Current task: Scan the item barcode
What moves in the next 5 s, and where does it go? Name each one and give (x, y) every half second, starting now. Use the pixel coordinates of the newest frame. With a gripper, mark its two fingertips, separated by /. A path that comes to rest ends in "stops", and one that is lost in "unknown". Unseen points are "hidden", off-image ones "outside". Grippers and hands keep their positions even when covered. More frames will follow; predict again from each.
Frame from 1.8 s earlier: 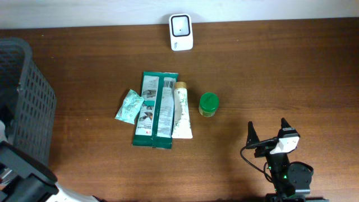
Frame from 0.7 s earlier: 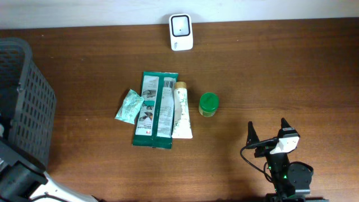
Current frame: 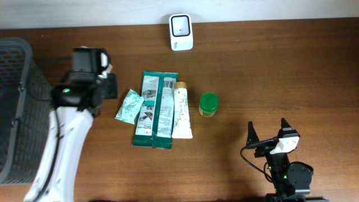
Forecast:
small orange packet: (105, 71) hidden hidden (129, 103) stops
light teal pouch: (130, 107) (130, 107) (141, 105) (148, 104) stops
flat green and white package: (156, 110) (156, 110) (163, 110) (167, 110) stops
white tube with gold cap: (182, 111) (182, 111) (188, 112) stops
robot's left gripper: (101, 82)/(101, 82) (116, 116)/(116, 116) (131, 111)/(131, 111) (92, 88)/(117, 83) (61, 82)/(87, 72) stops
robot's right gripper: (251, 123)/(279, 119) (251, 123)/(279, 119) (251, 123)/(279, 119) (251, 123)/(279, 119) (251, 123)/(279, 119) (251, 123)/(279, 119) (244, 121)/(272, 112) (239, 79)/(264, 75) (199, 96)/(222, 89) (193, 108)/(215, 101) (202, 105)/(213, 101)

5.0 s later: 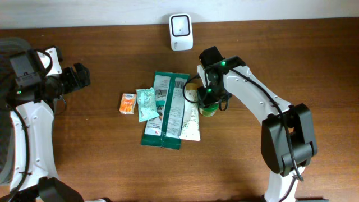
jar with green lid: (209, 105) (217, 101) (225, 98) stops
robot's right gripper: (202, 105)/(213, 101) (224, 90)/(233, 97) (219, 86)/(244, 89) (219, 85)/(245, 86) (219, 83)/(244, 84) (219, 90)/(241, 82) (219, 103)/(235, 93) (221, 94)/(235, 96) (218, 84)/(236, 101) (216, 94)/(239, 87) (218, 97)/(236, 91)

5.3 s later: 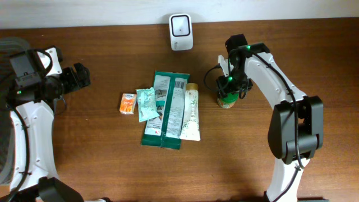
jar with green lid: (227, 97) (197, 82) (186, 56) hidden (182, 14) hidden (227, 86) (246, 90) (265, 94) (273, 95) (273, 95)
robot's right gripper: (220, 96)/(234, 92) (196, 79)/(203, 76) (184, 55)/(191, 46) (173, 17)/(181, 6) (179, 25)/(181, 14) (180, 25)/(186, 12) (221, 84)/(229, 77) (268, 90)/(280, 90) (252, 67)/(277, 70) (168, 119)/(188, 110) (181, 129)/(198, 117)

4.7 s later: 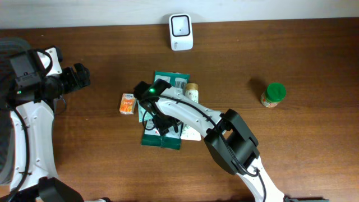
white tube with gold cap: (191, 113) (192, 113) (203, 107) (199, 103) (197, 105) (201, 104) (205, 104) (205, 107) (219, 100) (217, 102) (216, 103)
robot's right gripper: (169, 130)/(187, 120) (183, 129)/(200, 117) (203, 125)/(210, 120) (199, 118)/(199, 118) (195, 115)/(214, 105) (192, 114)/(209, 99) (208, 112)/(209, 111) (205, 113)/(205, 113) (224, 100)/(233, 99) (204, 106)/(222, 89) (215, 105)/(224, 97)

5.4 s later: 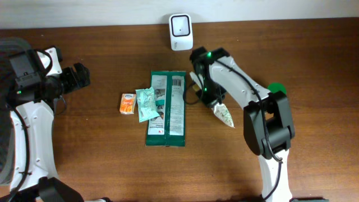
white tube with gold cap: (214, 104) (208, 94) (209, 100) (210, 105) (213, 106) (216, 107) (216, 107) (209, 108) (204, 110) (210, 109) (205, 108)
robot's right gripper: (213, 105)/(213, 104) (197, 102)/(207, 103) (209, 106)/(221, 105) (210, 98)/(210, 98) (208, 108)/(208, 108) (212, 98)/(235, 95) (210, 111)/(222, 109) (210, 113)/(211, 113) (205, 112)/(205, 112) (209, 112)/(209, 112) (205, 118)/(206, 118)

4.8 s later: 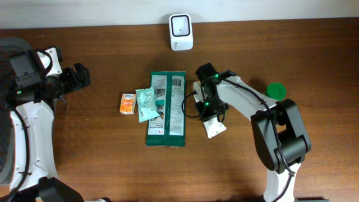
flat green and white package: (167, 109) (167, 109) (167, 109) (167, 109) (167, 109) (167, 109) (167, 109) (167, 109) (167, 109) (168, 109) (175, 110)
white tube with gold cap: (206, 110) (202, 105) (195, 67) (206, 25) (198, 28) (190, 31) (191, 24) (236, 99) (259, 106) (266, 107) (266, 107)
jar with green lid: (273, 95) (273, 95) hidden hidden hidden hidden (273, 95) (273, 95) (287, 91) stops
robot's right gripper: (202, 120)/(210, 116) (201, 113)/(201, 113) (195, 85)/(195, 85) (201, 27)/(201, 27) (199, 27)/(199, 27) (203, 33)/(203, 33) (195, 31)/(195, 31) (236, 110)/(236, 110) (231, 85)/(254, 87) (167, 99)/(173, 99) (161, 127)/(170, 127)

